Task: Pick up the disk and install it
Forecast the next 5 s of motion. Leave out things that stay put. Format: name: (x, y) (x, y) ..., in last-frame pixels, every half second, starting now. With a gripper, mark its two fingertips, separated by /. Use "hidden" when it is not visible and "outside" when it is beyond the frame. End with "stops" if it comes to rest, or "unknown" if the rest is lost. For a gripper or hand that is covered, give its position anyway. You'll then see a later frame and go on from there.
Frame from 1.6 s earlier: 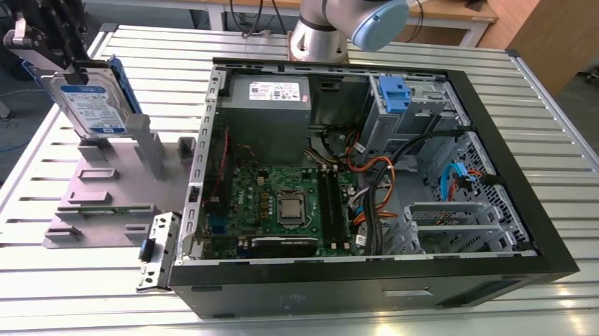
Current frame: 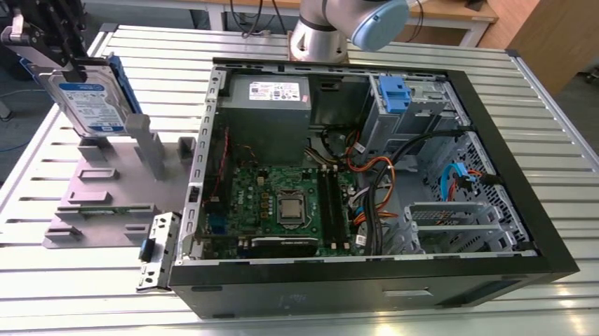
hard disk in blue caddy: (95, 99) (93, 98) (92, 97) (91, 95) (90, 93) (87, 89) (82, 82) (77, 73) (73, 65) (69, 58) (66, 52)
black robot gripper: (75, 80)/(80, 72) (74, 79)/(79, 71) (74, 78)/(78, 70) (72, 76)/(77, 68) (71, 74)/(76, 66) (68, 70)/(73, 61) (63, 63)/(67, 54) (56, 51)/(61, 43) (50, 41)/(55, 33) (45, 33)/(51, 26) (41, 27)/(46, 19)

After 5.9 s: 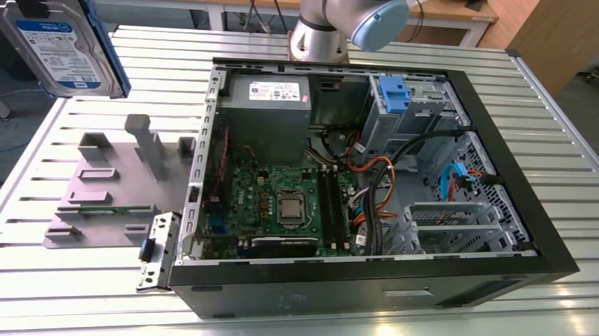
hard disk in blue caddy: (61, 44) (58, 38) (55, 33) (51, 28) (49, 24) (49, 22) (49, 22) (52, 22) (57, 22) stops

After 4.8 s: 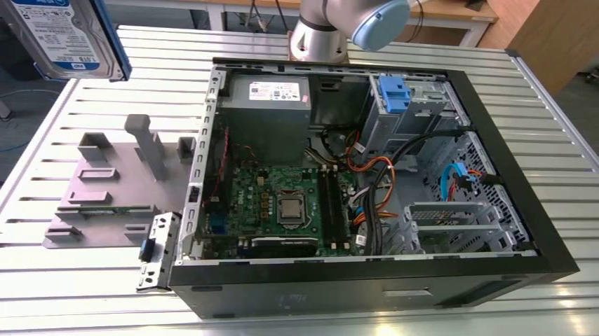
hard disk in blue caddy: (59, 22) (59, 22) (58, 21) (57, 20) (59, 20) (61, 20) (63, 20) (65, 20) (67, 20) (71, 20) (74, 20)

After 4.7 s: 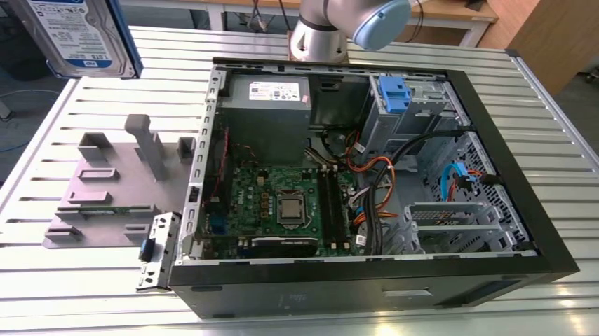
hard disk in blue caddy: (72, 20) (75, 20) (78, 20) (81, 21) (85, 21) (88, 21) (92, 21) (95, 21) (97, 21) (100, 21) (103, 21)

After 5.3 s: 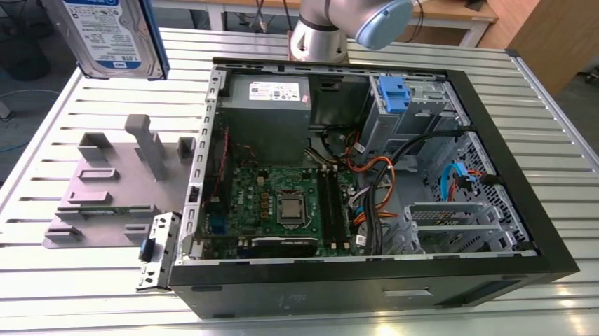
hard disk in blue caddy: (105, 21) (108, 21) (112, 22) (115, 22) (116, 22) (116, 22) (117, 22) (119, 22) (123, 22) (126, 22) (129, 22)

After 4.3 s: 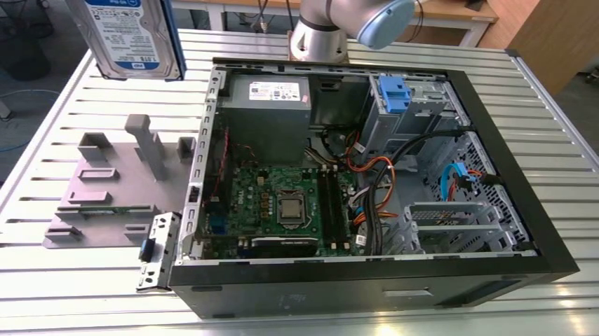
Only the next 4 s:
hard disk in blue caddy: (124, 22) (128, 22) (131, 23) (134, 23) (138, 23) (141, 23) (144, 23) stops

